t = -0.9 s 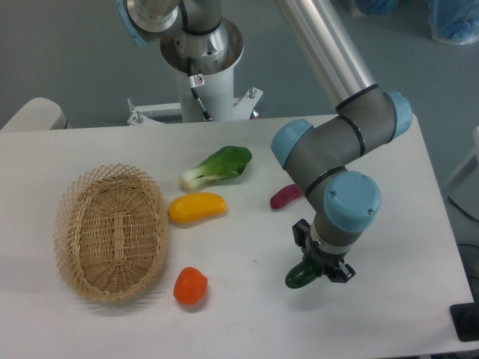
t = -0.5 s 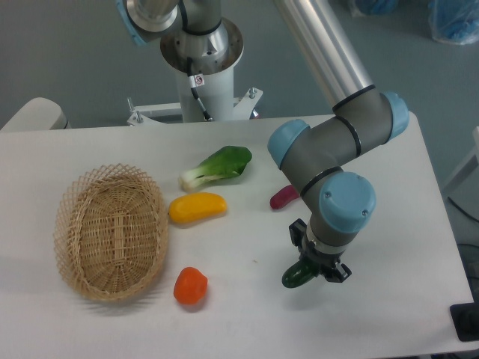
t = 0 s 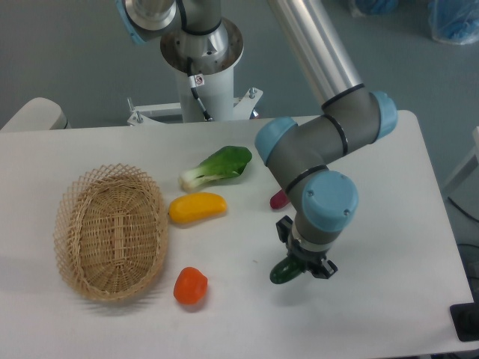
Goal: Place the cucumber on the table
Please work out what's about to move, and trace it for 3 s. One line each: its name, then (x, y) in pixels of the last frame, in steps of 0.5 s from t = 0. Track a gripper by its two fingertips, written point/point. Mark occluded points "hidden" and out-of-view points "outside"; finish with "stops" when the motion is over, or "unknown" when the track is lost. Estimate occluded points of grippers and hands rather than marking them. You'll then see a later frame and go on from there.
dark green cucumber: (301, 259) (263, 234) (235, 229) (227, 229) stops
gripper: (304, 263)/(302, 262) (261, 236)/(260, 235) (231, 230)/(230, 229) (235, 245)/(214, 217) (258, 251)/(232, 222) (295, 266)/(266, 235) (322, 288)/(290, 257)

